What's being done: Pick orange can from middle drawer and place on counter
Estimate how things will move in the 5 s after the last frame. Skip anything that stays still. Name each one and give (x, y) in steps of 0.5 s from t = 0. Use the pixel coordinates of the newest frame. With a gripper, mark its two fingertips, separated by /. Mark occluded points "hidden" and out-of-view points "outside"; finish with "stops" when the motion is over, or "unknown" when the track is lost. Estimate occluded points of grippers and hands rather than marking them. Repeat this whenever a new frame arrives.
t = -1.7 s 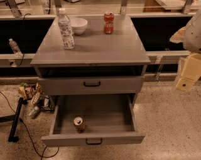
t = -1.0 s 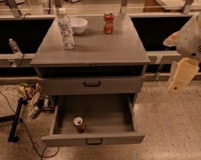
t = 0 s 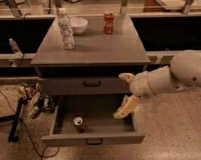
orange can: (79, 125) (79, 125) (79, 125) (79, 125) (79, 125) (79, 125) (79, 125) (79, 125) (79, 125) (79, 125) (73, 124)
robot gripper with yellow fingers: (119, 76)/(115, 117) (111, 83)/(105, 121) (102, 90)/(95, 125) (93, 98)/(86, 129) (91, 101)/(84, 131) (86, 104)/(79, 126) (84, 104)/(76, 126) (83, 105)/(74, 128) (83, 108)/(74, 130) (82, 115)/(76, 128) (81, 120)/(79, 126)

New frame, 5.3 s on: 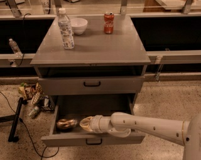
orange can: (67, 124) (82, 117) (88, 115) (89, 116) (90, 116) (89, 115) (86, 115) (88, 115) (89, 115) (88, 115) (87, 113)
robot gripper with yellow fingers: (81, 122)/(80, 125) (81, 122)/(80, 124) (84, 119)/(81, 124) (89, 115)/(83, 124) (95, 111)/(81, 126) (100, 108)/(80, 127) (102, 108)/(80, 125) (103, 109)/(81, 125) (102, 111)/(79, 125) (98, 110)/(79, 123) (93, 111)/(80, 120)

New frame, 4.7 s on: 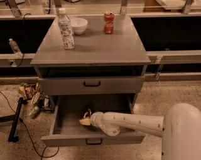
orange can: (88, 114) (86, 113) (87, 112) (88, 115) (89, 115) (91, 112) (91, 102) (89, 104) (92, 98) (98, 88) (103, 78)
robot gripper with yellow fingers: (95, 111)/(80, 121) (92, 111)/(81, 119) (92, 109)/(82, 117) (93, 112)/(84, 121) (94, 112)/(86, 122) (95, 108)/(89, 120) (95, 98)/(90, 111) (92, 98)/(89, 113) (96, 92)/(92, 107) (101, 83)/(97, 98) (107, 73)/(102, 89)

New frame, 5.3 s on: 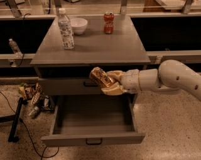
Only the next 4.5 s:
orange can: (102, 78) (105, 71) (109, 62) (111, 52) (110, 45) (104, 44) (101, 45) (101, 47) (103, 47) (105, 47)
robot gripper with yellow fingers: (107, 73)/(101, 90) (109, 66)/(105, 82) (112, 56)/(110, 72) (115, 46)/(113, 61) (114, 39)/(113, 54) (109, 38)/(107, 52) (106, 40)/(104, 53) (105, 40)/(105, 56) (111, 32)/(111, 55) (117, 26)/(115, 53)

